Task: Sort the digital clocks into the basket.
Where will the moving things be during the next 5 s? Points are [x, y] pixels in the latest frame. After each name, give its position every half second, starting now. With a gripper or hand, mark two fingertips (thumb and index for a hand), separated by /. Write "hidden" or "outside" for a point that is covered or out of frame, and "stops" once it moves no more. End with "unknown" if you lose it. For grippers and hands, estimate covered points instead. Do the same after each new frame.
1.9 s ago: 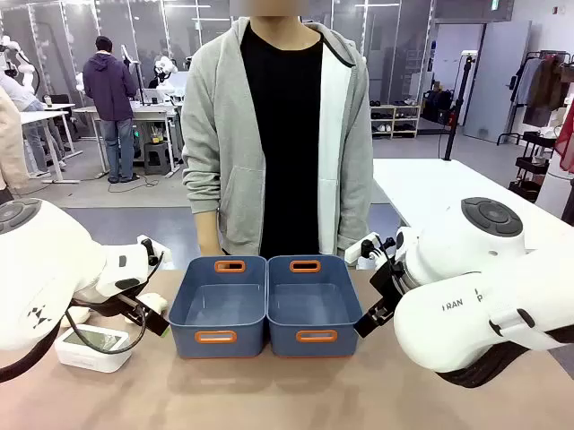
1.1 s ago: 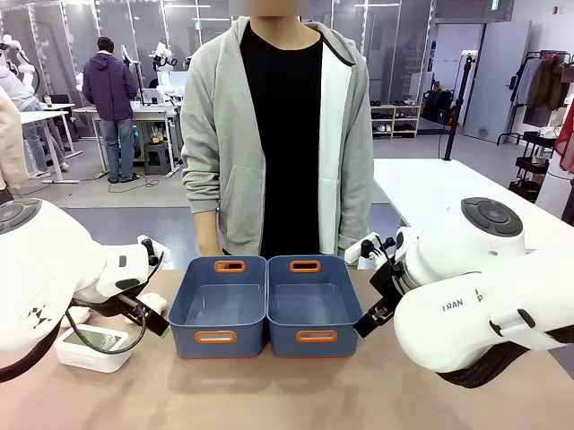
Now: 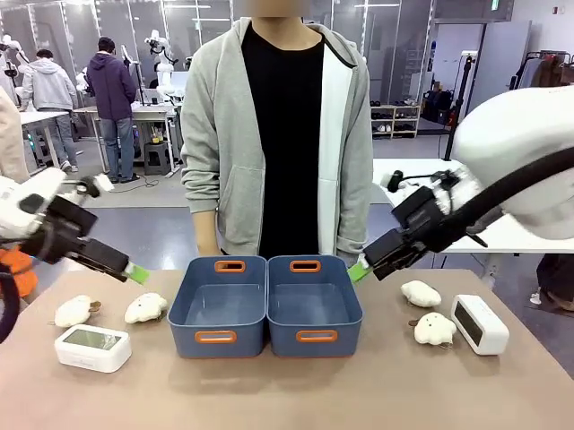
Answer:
white plush toy: [145, 308] [145, 308] [145, 308] [145, 308] [145, 308] [147, 301] [151, 258] [231, 311] stops
hand on the left: [223, 271]/[215, 283] [223, 271]/[215, 283] [223, 271]/[215, 283] [216, 267]/[208, 280] [184, 264]/[176, 279] [167, 298]/[144, 312] [166, 252]/[146, 266] [247, 297]/[242, 321] [248, 300]/[245, 323] [240, 253]/[239, 264] [203, 261]/[196, 272]
hand on the right: [341, 280]/[345, 293] [341, 280]/[345, 293] [341, 280]/[345, 293] [341, 280]/[345, 293] [342, 278]/[347, 291] [344, 274]/[350, 287] [348, 276]/[353, 288] [358, 273]/[363, 286] [356, 266]/[361, 279] [343, 262]/[350, 270] [344, 261]/[351, 271]
robot's left gripper: [145, 279]/[130, 276] [68, 248]/[69, 263] outside outside outside stops
robot's right gripper: [375, 278]/[352, 275] [441, 262]/[440, 239] outside outside outside outside outside outside outside outside/[544, 270] [540, 308]/[495, 306]

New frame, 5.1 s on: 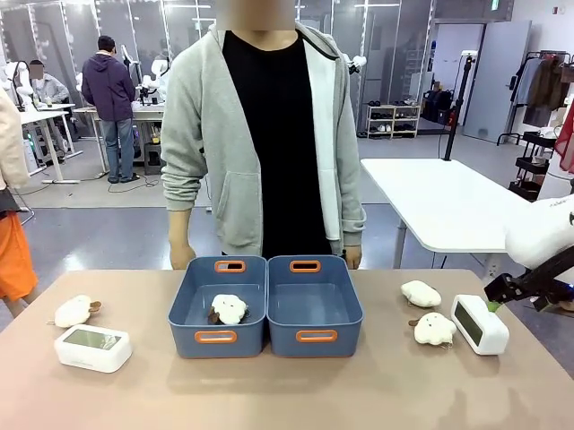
white digital clock: [479, 324] [479, 324] [479, 324] [481, 324] [483, 324] [484, 325] [485, 325] [453, 294] [393, 283] [331, 295] [313, 318]
white plush toy: [421, 294] [421, 294] [421, 294] [421, 294] [391, 288] [317, 272] [242, 257] [218, 284] [201, 297] stops
hand on the left: [194, 265]/[186, 277] [251, 261]/[244, 273] [265, 262]/[257, 275] [266, 259]/[258, 272] [258, 257]/[250, 270] [241, 256]/[233, 270] [223, 255]/[216, 269] [223, 253]/[216, 266] [237, 256]/[229, 269] [251, 261]/[245, 274] [242, 263]/[235, 276]
hand on the right: [345, 262]/[352, 271] [352, 267]/[359, 278] [370, 267]/[377, 276] [387, 280]/[402, 287] [370, 283]/[388, 290] [302, 268]/[312, 279] [233, 254]/[236, 268] [211, 266]/[223, 285] [263, 234]/[271, 244] [330, 245]/[335, 255] outside
robot's right gripper: [537, 310]/[492, 308] [536, 309]/[492, 308] [504, 317]/[466, 318] [491, 335]/[477, 335] [486, 337]/[485, 337] [497, 338]/[477, 337] [497, 337]/[477, 336] [486, 296]/[469, 302] [406, 285]/[399, 299] [329, 296]/[327, 313] [324, 309]/[320, 333]

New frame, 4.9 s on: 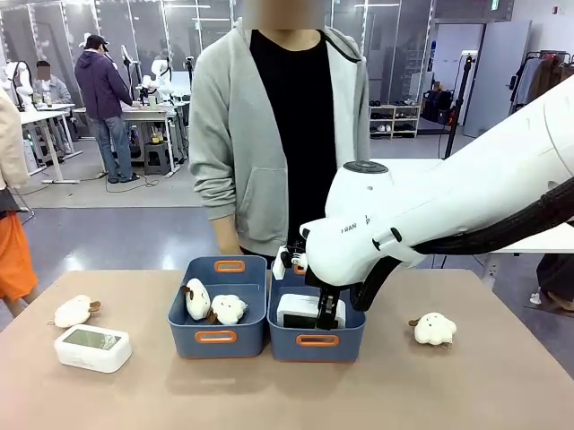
white plush toy: [74, 311] [74, 311] [74, 311] [74, 311] [74, 311] [74, 311] [74, 311] [82, 309] [92, 307] [117, 306] [167, 304]
hand on the left: [245, 262]/[239, 275] [229, 265]/[223, 278] [228, 264]/[221, 277] [247, 258]/[239, 272] [259, 253]/[251, 268] [252, 254]/[244, 268] [208, 256]/[198, 265] [170, 271]/[156, 280] [136, 290]/[118, 300] [135, 303]/[113, 312] [183, 305]/[161, 313]
hand on the right: outside outside outside outside [366, 271]/[371, 283] [361, 272]/[366, 284] [331, 274]/[336, 287] [320, 274]/[325, 286] [315, 272]/[320, 284] [319, 270]/[323, 282] [336, 268]/[340, 278]
robot's right gripper: [323, 312]/[319, 333] [322, 295]/[317, 323] [324, 292]/[318, 322] [324, 293]/[318, 322] [323, 273]/[315, 302] [380, 265]/[375, 275] [505, 299]/[496, 280] outside outside stops

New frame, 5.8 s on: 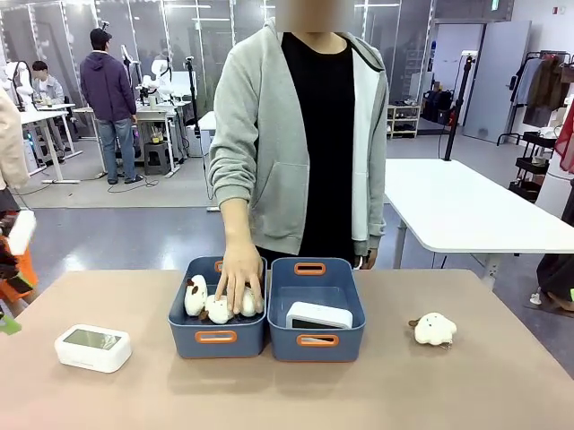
white digital clock: [93, 348] [93, 348] [93, 348] [93, 348] [94, 347] [97, 342] [90, 319] [81, 252] [72, 185] hidden [161, 205]
white plush toy: [434, 329] [434, 329] [434, 329] [434, 329] [434, 329] [427, 322] [383, 298] [312, 306] [241, 314] stops
hand on the left: [260, 309]/[237, 314] [266, 244]/[260, 252] [219, 262]/[211, 275] [240, 261]/[232, 275] [239, 253]/[231, 266] [243, 252]/[235, 262] [243, 252]/[235, 261] [240, 252]/[231, 261] [236, 252]/[228, 261] [234, 259]/[226, 270] [229, 267]/[221, 279]
hand on the right: [362, 264]/[366, 273] [353, 262]/[358, 270] [343, 256]/[349, 263] [357, 261]/[365, 268] [401, 278]/[422, 283] [405, 307]/[436, 321] [372, 283]/[392, 305] [296, 279]/[312, 297] [221, 274]/[231, 288] [324, 235]/[329, 244] outside
robot's left gripper: [14, 329]/[28, 291] [12, 332]/[35, 290] [45, 351]/[78, 313] [66, 348]/[93, 316] [80, 353]/[104, 322] [102, 364]/[110, 354] [95, 346]/[109, 326] [163, 237]/[168, 212] [99, 206]/[95, 181] outside [80, 229]/[77, 198]

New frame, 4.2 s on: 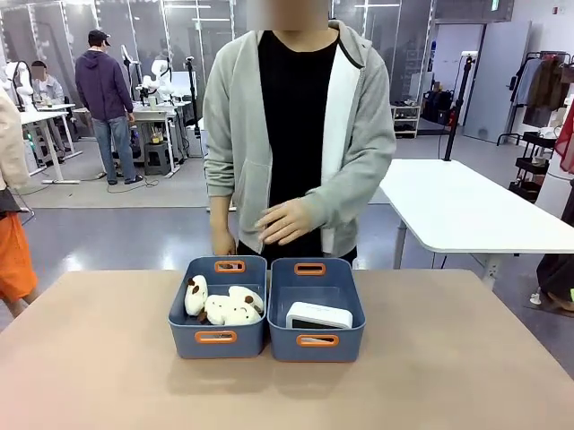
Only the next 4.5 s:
white digital clock: hidden hidden [161, 205] [231, 242] [301, 278] [316, 287] stops
hand on the left: [235, 253]/[228, 263] [233, 262]/[225, 274] [226, 271]/[219, 283] [235, 267]/[227, 279] [245, 264]/[236, 276] [249, 254]/[241, 266] [251, 252]/[243, 266] [234, 256]/[225, 269] [223, 259]/[214, 272] [223, 260]/[214, 272]
hand on the right: [257, 225]/[259, 238] [370, 241]/[375, 248] outside outside [350, 271]/[356, 282] [351, 273]/[357, 284] [355, 274]/[361, 286] [342, 275]/[347, 286] [333, 275]/[338, 287] [333, 275]/[339, 287]
robot's left gripper: outside outside [163, 231]/[168, 200] [271, 244]/[282, 215] [297, 280]/[306, 246] [291, 264]/[299, 231] [300, 275]/[308, 241] stops

